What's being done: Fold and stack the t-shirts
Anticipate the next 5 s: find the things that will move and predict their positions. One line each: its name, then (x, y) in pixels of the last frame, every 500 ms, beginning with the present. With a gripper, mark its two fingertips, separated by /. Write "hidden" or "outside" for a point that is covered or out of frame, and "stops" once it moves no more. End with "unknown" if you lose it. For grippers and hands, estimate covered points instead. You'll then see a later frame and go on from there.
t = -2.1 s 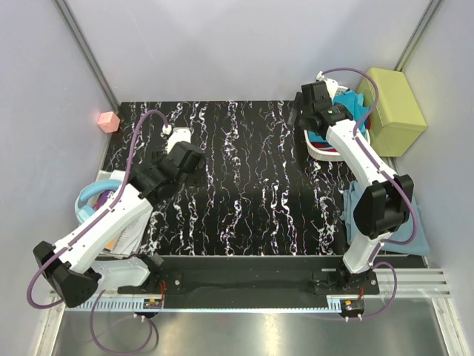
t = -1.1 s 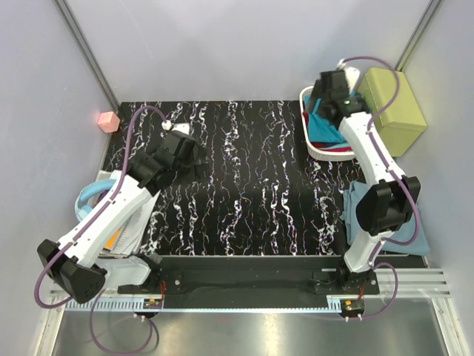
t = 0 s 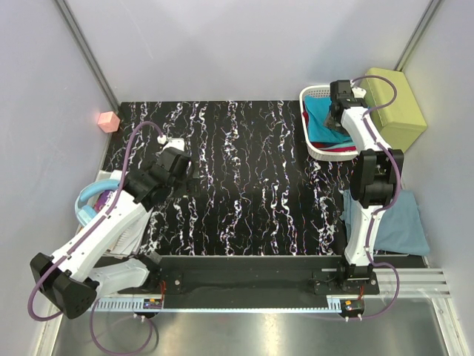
teal t-shirt: (335, 119) (335, 119) (335, 119) (335, 119) (335, 119) (335, 119) (335, 119) (283, 125) (252, 147) (262, 172) (262, 172)
robot's left gripper: (167, 188)/(195, 188) (167, 188)/(196, 188) (168, 189)/(196, 189) (170, 189)/(198, 189) (170, 191)/(198, 192) (171, 192)/(199, 193) (173, 193)/(201, 195) (178, 194)/(205, 196) (174, 194)/(202, 193) (180, 194)/(208, 193) (213, 196)/(238, 202)
robot's right gripper: (333, 129)/(345, 134) (337, 130)/(341, 132) (331, 129)/(347, 136) (334, 137)/(345, 142) (337, 132)/(347, 137) (338, 135)/(343, 137) (341, 132)/(341, 132) (285, 85)/(285, 85) (263, 140)/(263, 140) (254, 141)/(269, 141) (266, 137)/(286, 137)

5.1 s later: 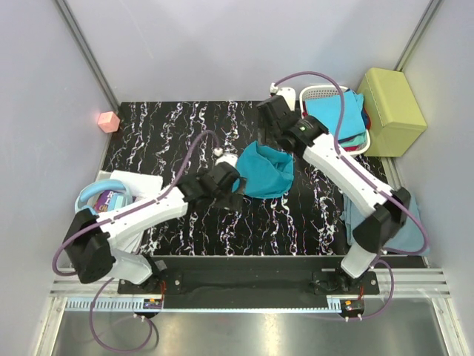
teal t-shirt: (262, 172) (262, 172) (262, 172) (262, 172) (260, 172) (247, 167) (231, 160) stops
robot's left gripper: (213, 196)/(238, 202) (251, 198)/(272, 209) (258, 182)/(279, 191) (266, 183)/(279, 188) (273, 186)/(273, 186) (219, 160)/(219, 160) (208, 134)/(209, 134) (188, 144)/(208, 142) (201, 174)/(220, 176) (201, 167)/(214, 167) (205, 151)/(216, 151)
robot's right gripper: (266, 137)/(287, 137) (277, 151)/(298, 151) (284, 142)/(305, 143) (290, 142)/(310, 143) (290, 142)/(311, 143) (277, 143)/(297, 144) (275, 144)/(296, 145) (272, 146)/(292, 146) (269, 148)/(288, 148) (269, 148)/(288, 148) (270, 152)/(289, 152)

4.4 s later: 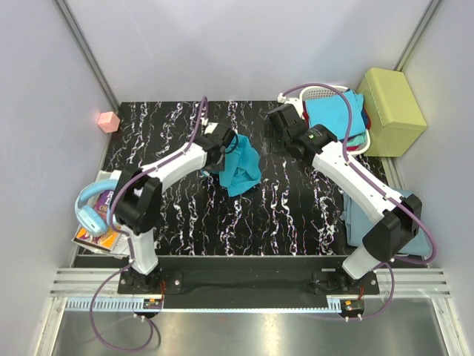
robot's left gripper: (201, 168)/(214, 168) (205, 152)/(217, 151) (209, 149)/(214, 149) (213, 148)/(213, 148) (210, 148)/(219, 147) (221, 156)/(231, 156) (216, 154)/(226, 154) (213, 148)/(223, 148) (211, 156)/(220, 155) (215, 155)/(215, 155) (212, 120)/(213, 120)

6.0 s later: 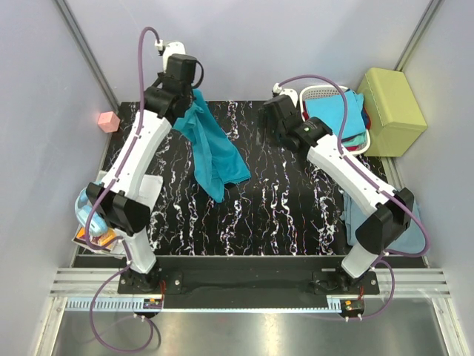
teal t-shirt: (210, 146) (198, 156) stops
robot's left gripper: (178, 93)/(178, 92) (174, 117)/(192, 114) (177, 152)/(197, 149) (167, 173)/(190, 170) (170, 175)/(193, 173) (181, 183)/(203, 182) (172, 180)/(196, 178) (168, 163)/(195, 160) (172, 166)/(196, 161) (168, 175)/(192, 170) (166, 183)/(190, 179)
robot's right gripper: (261, 138)/(280, 139) (261, 141)/(280, 141) (253, 121)/(273, 123) (249, 108)/(269, 114) (244, 134)/(264, 141) (253, 164)/(272, 171) (296, 162)/(317, 171) (276, 143)/(297, 149) (244, 153)/(261, 155) (223, 179)/(235, 178) (212, 180)/(222, 179)

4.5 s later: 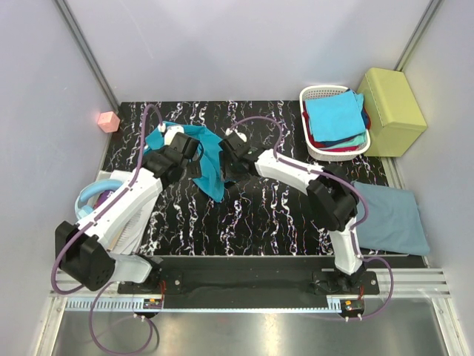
teal t-shirt: (196, 155) (196, 155) (196, 155) (196, 155) (196, 155) (196, 155) (197, 156) (198, 158) (205, 160) (251, 162) (257, 162)
robot's left gripper: (168, 176)/(192, 171) (166, 183)/(190, 179) (165, 185)/(189, 182) (165, 186)/(190, 182) (165, 186)/(189, 183) (165, 187)/(189, 184) (167, 188)/(191, 185) (167, 189)/(191, 185) (168, 189)/(192, 185) (169, 179)/(193, 174) (177, 171)/(199, 168)
robot's right gripper: (223, 180)/(236, 179) (210, 180)/(220, 179) (209, 182)/(220, 181) (212, 181)/(223, 180) (214, 180)/(226, 179) (224, 176)/(234, 176) (223, 180)/(226, 180) (228, 177)/(228, 177) (245, 144)/(245, 144) (288, 124)/(288, 124) (296, 126)/(296, 126)

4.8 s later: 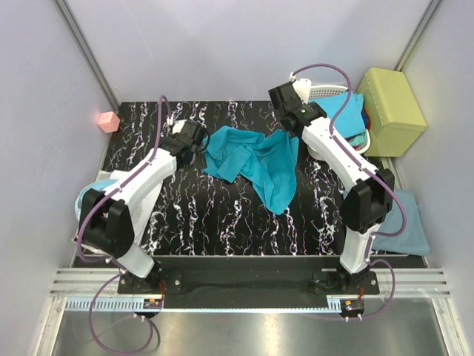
robot's left gripper: (174, 171)/(197, 166) (183, 173)/(204, 170) (188, 174)/(211, 171) (186, 184)/(209, 182) (184, 189)/(207, 187) (185, 190)/(209, 189) (184, 193)/(207, 191) (187, 176)/(209, 173) (201, 173)/(220, 170) (207, 176)/(215, 175) (211, 176)/(211, 176)
robot's right gripper: (294, 125)/(294, 125) (295, 127)/(295, 127) (286, 137)/(303, 140) (268, 191)/(276, 191) (279, 213)/(286, 214) (266, 210)/(273, 210) (270, 210)/(270, 210) (277, 213)/(277, 213) (280, 211)/(280, 211) stops

